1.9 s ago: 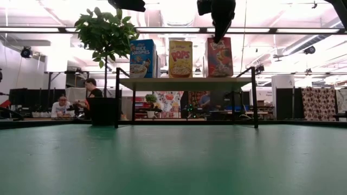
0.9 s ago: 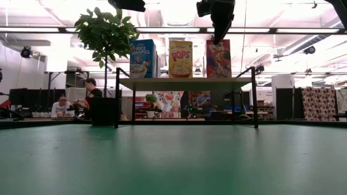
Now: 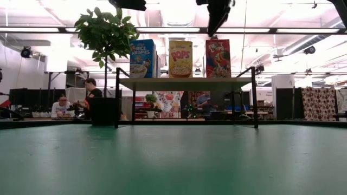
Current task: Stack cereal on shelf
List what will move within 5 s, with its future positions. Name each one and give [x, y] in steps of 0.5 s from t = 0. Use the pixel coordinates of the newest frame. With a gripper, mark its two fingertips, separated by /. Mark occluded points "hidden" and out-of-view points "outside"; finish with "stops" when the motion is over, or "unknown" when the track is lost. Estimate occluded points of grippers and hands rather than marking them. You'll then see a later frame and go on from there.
robot's left gripper: [144, 8]/[143, 4] [144, 8]/[143, 3] [144, 9]/[143, 4] [144, 9]/[143, 4] [150, 12]/[150, 9] [163, 21]/[163, 20] [163, 21]/[163, 21] [163, 20]/[163, 20] [162, 20]/[162, 20] [158, 10]/[158, 10] [158, 10]/[158, 10]
robot's right gripper: [209, 35]/[210, 38] [201, 43]/[201, 43] [202, 44]/[202, 44] [203, 43]/[203, 43] [191, 30]/[191, 30] [186, 34]/[186, 34] [186, 42]/[186, 42] [187, 42]/[187, 42] [171, 33]/[171, 33] [171, 43]/[171, 43] [173, 41]/[173, 41]

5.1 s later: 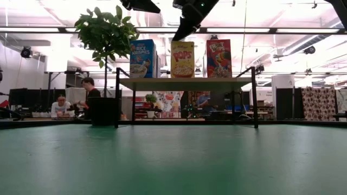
robot's left gripper: [158, 10]/[158, 10] [158, 10]/[158, 10] [158, 10]/[158, 10] [158, 10]/[158, 10] [158, 11]/[158, 11] [158, 11]/[158, 11] [158, 11]/[158, 11] [158, 11]/[158, 11] [151, 21]/[151, 21] [129, 44]/[129, 44] [131, 46]/[131, 46]
robot's right gripper: [173, 42]/[173, 42] [172, 42]/[172, 42] [175, 39]/[175, 39] [180, 32]/[180, 32] [190, 40]/[190, 40] [187, 42]/[187, 42] [185, 39]/[185, 39] [181, 38]/[181, 38] [175, 36]/[175, 36] [179, 34]/[179, 34] [181, 36]/[181, 36]

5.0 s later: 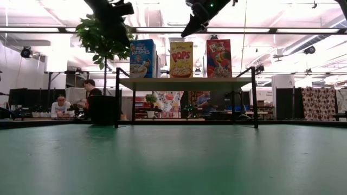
robot's left gripper: [131, 46]/[131, 46] [133, 53]/[133, 53] [132, 52]/[132, 52] [134, 52]/[134, 52] [134, 52]/[134, 52] [134, 51]/[134, 51] [134, 50]/[134, 50] [131, 39]/[131, 39] [133, 18]/[133, 18] [122, 6]/[122, 6] [106, 13]/[106, 13]
robot's right gripper: [181, 36]/[181, 36] [182, 38]/[182, 38] [165, 35]/[165, 35] [155, 42]/[155, 42] [153, 42]/[154, 42] [154, 42]/[154, 42] [154, 42]/[154, 42] [165, 19]/[165, 19] [178, 0]/[178, 0] [208, 7]/[208, 7] [231, 17]/[231, 17]

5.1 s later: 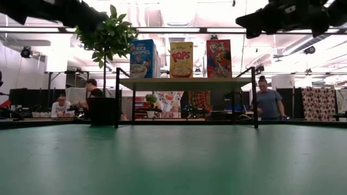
robot's left gripper: [104, 16]/[104, 16] [96, 20]/[96, 20] [92, 25]/[92, 25] [92, 31]/[92, 31] [90, 40]/[90, 40] [92, 38]/[92, 38] [93, 42]/[93, 42] [94, 46]/[94, 46] [95, 51]/[95, 51] [96, 57]/[96, 57] [96, 62]/[96, 62]
robot's right gripper: [236, 19]/[235, 19] [258, 14]/[258, 14] [273, 19]/[273, 19] [277, 33]/[277, 33] [286, 33]/[286, 33] [283, 31]/[283, 31] stops

